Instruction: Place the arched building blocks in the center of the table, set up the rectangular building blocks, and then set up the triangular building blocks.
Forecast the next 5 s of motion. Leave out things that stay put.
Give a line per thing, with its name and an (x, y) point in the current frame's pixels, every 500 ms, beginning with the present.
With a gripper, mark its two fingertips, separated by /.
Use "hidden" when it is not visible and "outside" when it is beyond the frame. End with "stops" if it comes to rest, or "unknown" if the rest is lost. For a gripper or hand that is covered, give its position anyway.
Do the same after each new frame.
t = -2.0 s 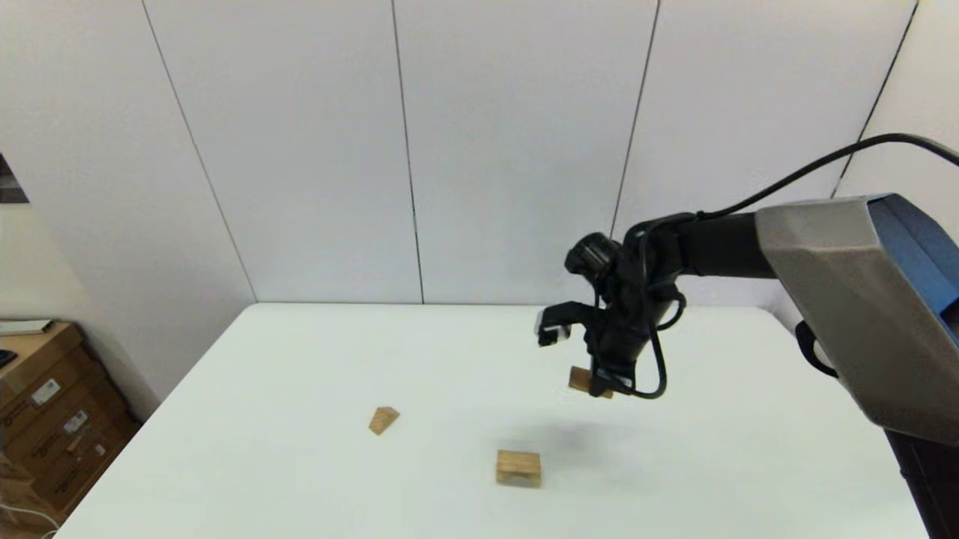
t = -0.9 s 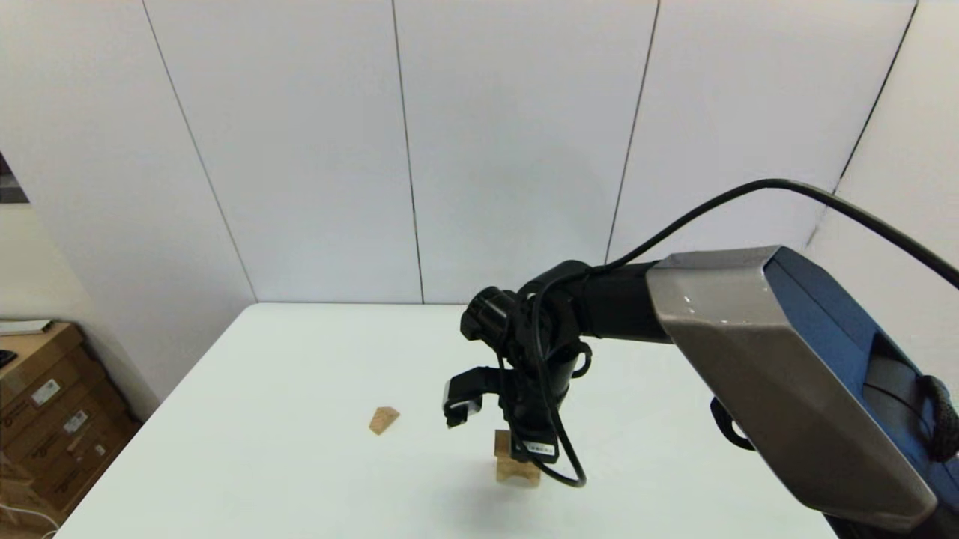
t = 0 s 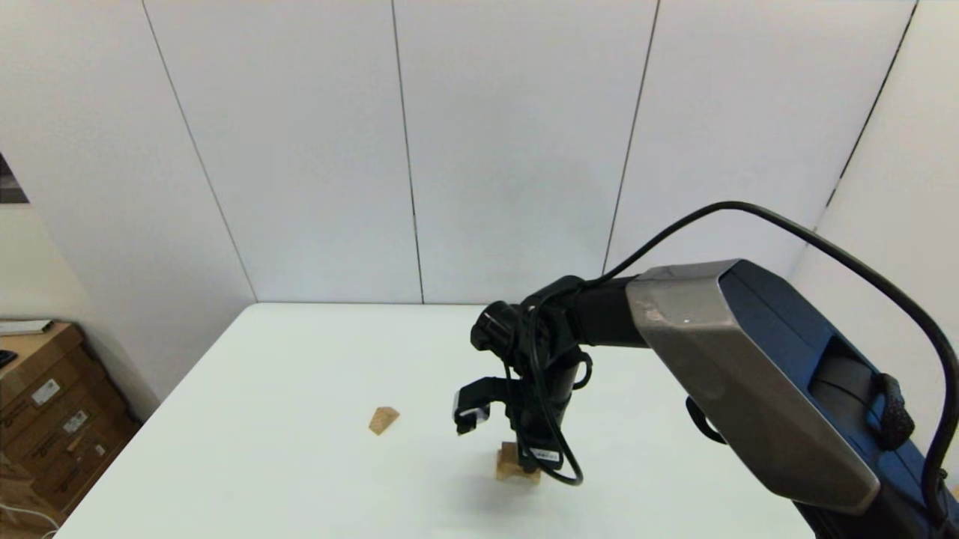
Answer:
right gripper: (529, 472)/(529, 448) (525, 470)/(526, 446) (524, 470)/(526, 446) (524, 473)/(524, 448) (524, 476)/(524, 451) (523, 475)/(523, 449) (523, 475)/(523, 449) (522, 482)/(522, 442) (547, 464)/(546, 403) (614, 426)/(611, 345) (898, 493)/(895, 368)

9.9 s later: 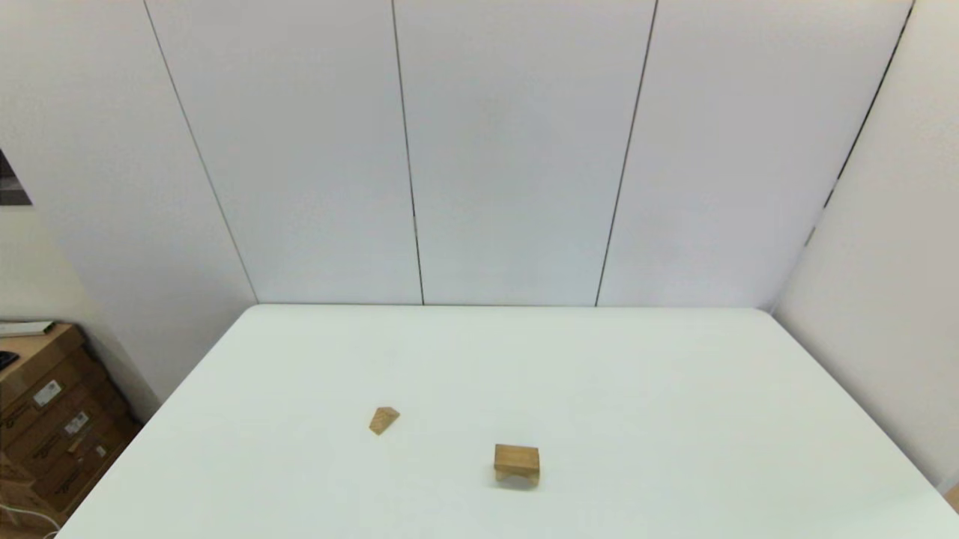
left gripper: outside outside outside (145, 359)/(45, 358) (174, 333)/(84, 333) (215, 364)/(144, 347) (301, 399)/(250, 367) (337, 415)/(290, 383) (372, 431)/(331, 398) (394, 440)/(361, 410) (389, 435)/(368, 414)

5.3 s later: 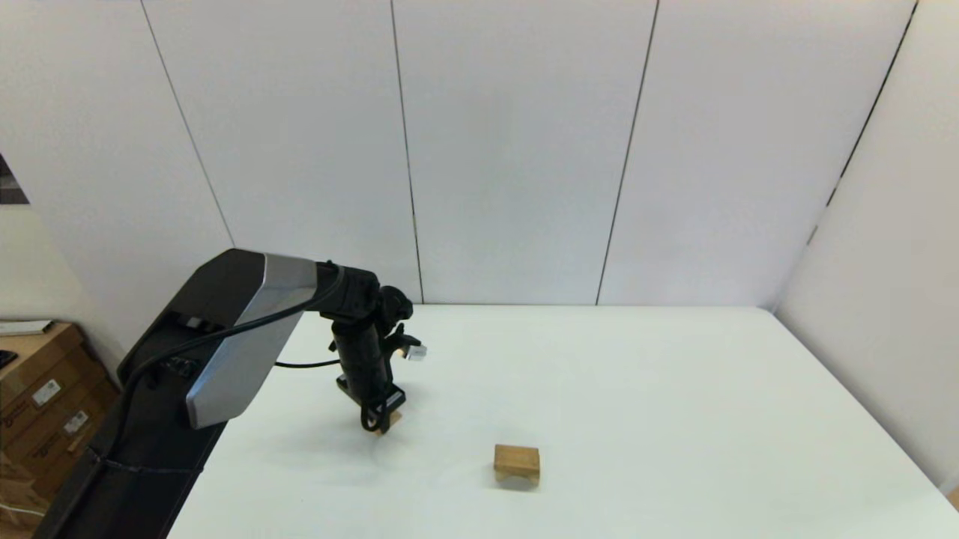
triangular wooden block: (385, 421) (387, 391) (421, 391) (462, 406) (498, 433) (510, 442) (508, 448) (513, 453) stops
left gripper: (385, 431)/(373, 416) (386, 401)/(375, 386) (414, 405)/(409, 385) (451, 422)/(450, 399) (485, 449)/(489, 425) (498, 460)/(504, 436) (501, 466)/(505, 442) (507, 471)/(511, 447) stops

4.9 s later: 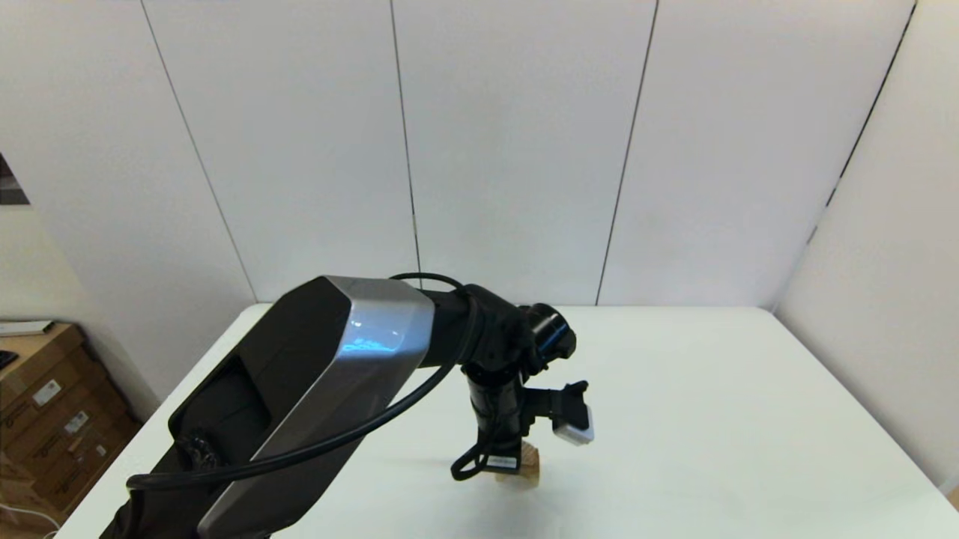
left gripper: (509, 470)/(512, 446) (509, 470)/(512, 446) (509, 470)/(512, 446) (509, 472)/(512, 447) (505, 480)/(512, 442) (494, 429)/(497, 384) (395, 317)/(373, 267) outside outside outside outside

